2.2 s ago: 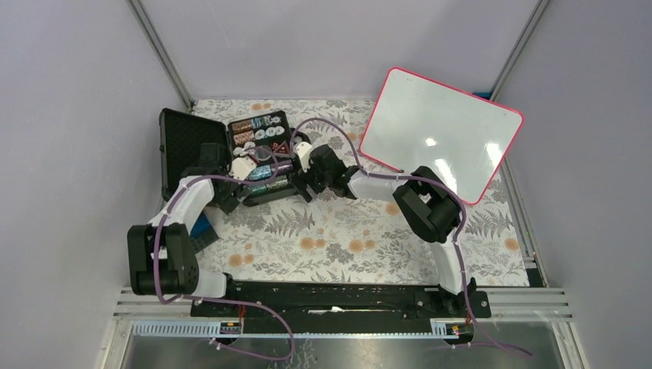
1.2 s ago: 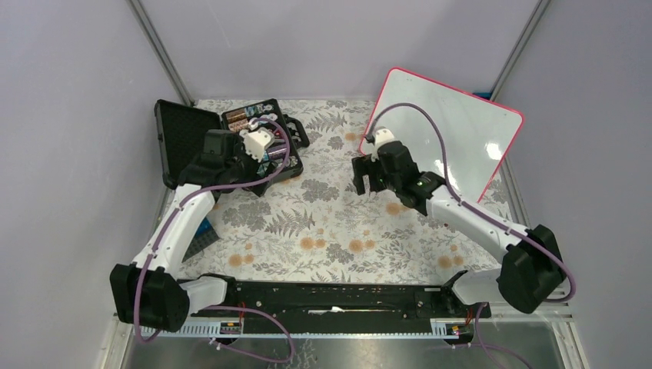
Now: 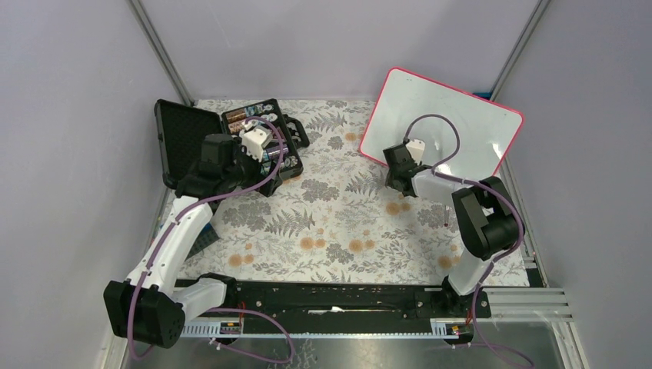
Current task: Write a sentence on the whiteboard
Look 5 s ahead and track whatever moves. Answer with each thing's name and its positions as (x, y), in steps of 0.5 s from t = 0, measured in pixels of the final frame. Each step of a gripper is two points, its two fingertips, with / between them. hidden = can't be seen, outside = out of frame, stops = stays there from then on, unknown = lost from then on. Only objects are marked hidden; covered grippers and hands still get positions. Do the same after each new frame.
red-framed whiteboard: (439, 134) (439, 134) (437, 132) (423, 136) (377, 150) (363, 161) (354, 172) (348, 177) stops
robot's left gripper: (257, 166)/(282, 180) (257, 166)/(282, 180) (258, 166)/(282, 181) (258, 168)/(283, 182) (258, 165)/(282, 178) (256, 159)/(282, 172) (254, 156)/(280, 168) (253, 156)/(280, 168) (253, 152)/(280, 164) (253, 151)/(280, 163) (254, 145)/(281, 159)
robot's right gripper: (395, 180)/(406, 183) (397, 174)/(404, 176) (400, 173)/(404, 175) (395, 186)/(400, 186) (371, 205)/(375, 204) (365, 218)/(369, 217) (359, 231)/(362, 229) (352, 238)/(359, 233) (345, 249)/(363, 231) (357, 233)/(375, 213) (424, 190)/(448, 187)

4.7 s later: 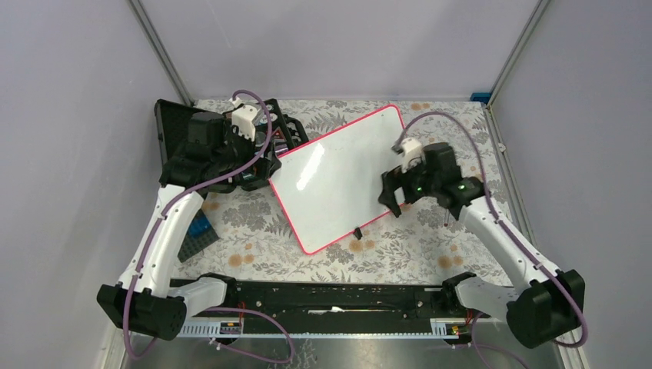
white marker pen: (448, 207) (448, 207) (448, 207) (450, 208) (418, 209) (376, 210) (365, 237) (361, 240) (360, 231) (343, 197) (344, 196)
small red marker cap: hidden (450, 193) (450, 193) (450, 193) (410, 195) (360, 196) hidden hidden hidden (321, 199) (325, 201)
robot's left gripper: (254, 150)/(281, 163) (255, 146)/(282, 158) (256, 150)/(282, 163) (259, 153)/(284, 165) (274, 159)/(294, 178) (318, 166)/(322, 203) (342, 196)/(331, 225) (345, 211)/(336, 227) (338, 221)/(337, 224) (322, 204)/(322, 207) (323, 207)/(323, 210)
robot's right gripper: (379, 200)/(401, 186) (435, 198)/(456, 198) (441, 208)/(457, 208) (450, 209)/(452, 209) (436, 179)/(436, 179) (377, 211)/(377, 211) (364, 239)/(364, 239) (361, 240)/(361, 240) (355, 236)/(360, 225) (360, 201)/(371, 184) (353, 194)/(356, 183)

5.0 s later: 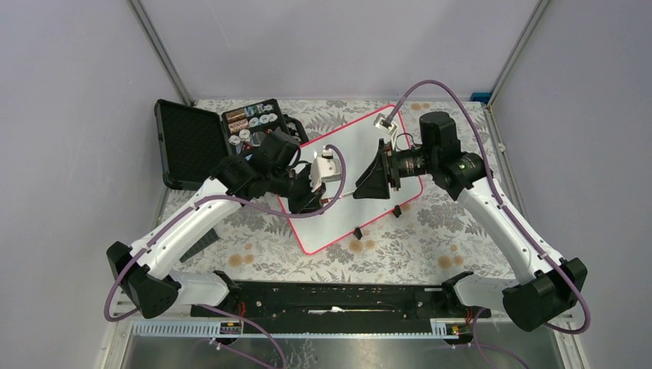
white marker pen: (344, 196) (347, 194) (348, 195) (349, 197) (351, 200) (352, 200) (355, 201) (356, 201) (356, 201) (363, 195) (364, 191)
robot's left gripper: (323, 208)/(323, 210) (327, 207)/(327, 209) (331, 207)/(331, 210) (333, 207)/(334, 210) (333, 211)/(334, 214) (334, 212)/(334, 214) (327, 194)/(330, 210) (325, 190)/(329, 208) (332, 205)/(332, 206) (322, 212)/(322, 214) (291, 211)/(291, 213)
robot's right gripper: (353, 194)/(356, 184) (349, 201)/(351, 195) (347, 203)/(350, 197) (347, 203)/(348, 200) (347, 204)/(349, 200) (348, 203)/(348, 201) (349, 202)/(349, 201) (349, 201)/(349, 201) (349, 200)/(350, 200) (356, 199)/(356, 198) (364, 189)/(364, 188)

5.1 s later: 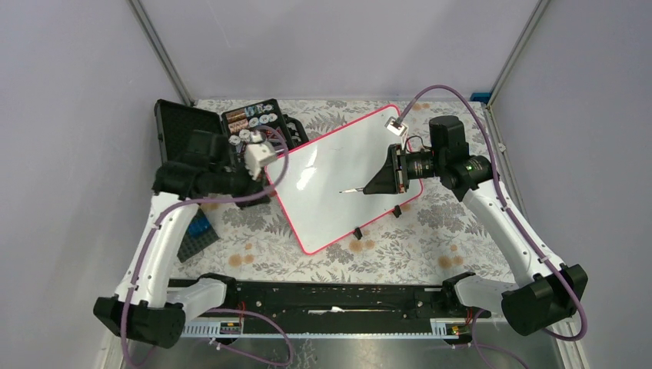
red-framed whiteboard: (346, 178) (346, 178) (346, 178) (346, 178) (346, 178) (346, 178) (346, 178) (346, 178) (346, 178) (348, 176) (360, 172)
white marker pen: (364, 190) (364, 190) (364, 190) (364, 190) (366, 193) (367, 195) (367, 191) (357, 182) (334, 170) (326, 162) (327, 164)
small red marker cap: hidden (205, 208) (228, 215) (235, 219) stops
robot's left gripper: (270, 198)/(271, 199) (230, 202)/(231, 203) (227, 219)/(228, 220) (232, 221)/(234, 223) (231, 220)/(238, 225) (228, 212)/(245, 224) (227, 192)/(245, 204) (235, 185)/(251, 197) (261, 169)/(271, 180) (278, 163)/(279, 165) (293, 158)/(293, 160)
robot's right gripper: (364, 190)/(364, 189) (364, 190)/(364, 189) (364, 190)/(365, 189) (364, 190)/(364, 190) (365, 193)/(365, 193) (367, 196)/(367, 195) (366, 194)/(367, 192) (356, 185)/(356, 184) (326, 172)/(327, 170) (321, 161)/(322, 159) (323, 166)/(324, 164)

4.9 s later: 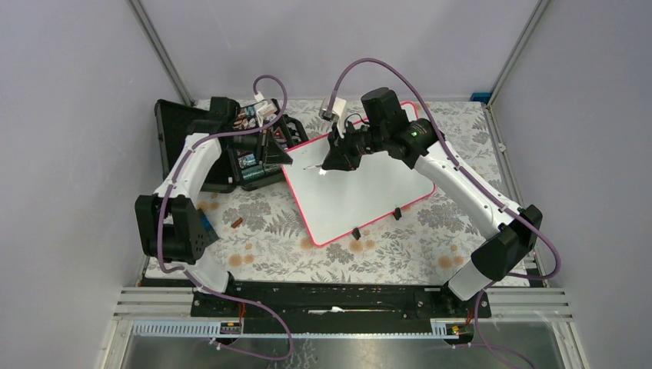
white marker pen: (327, 165) (325, 158) (319, 160) (314, 154) (313, 157) (315, 165) (320, 171) (317, 166) (315, 165) (317, 162) (321, 157)
robot's right gripper: (323, 166)/(324, 164) (320, 159)/(321, 157) (314, 160)/(314, 158) (307, 156)/(308, 154) (304, 157)/(305, 155) (309, 168)/(310, 166) (314, 177)/(314, 175) (309, 168)/(310, 166) (308, 167)/(308, 166) (311, 163)/(312, 162) (316, 160)/(316, 158)

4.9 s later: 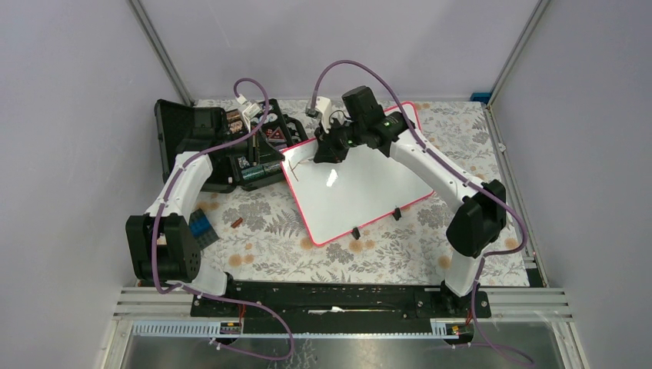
robot's right gripper: (315, 159)/(316, 158) (313, 152)/(314, 150) (313, 153)/(314, 151) (319, 170)/(320, 169) (323, 170)/(323, 168) (325, 156)/(326, 155) (322, 155)/(323, 153) (319, 158)/(320, 156) (323, 168)/(324, 166) (328, 161)/(328, 160) (323, 152)/(324, 151)

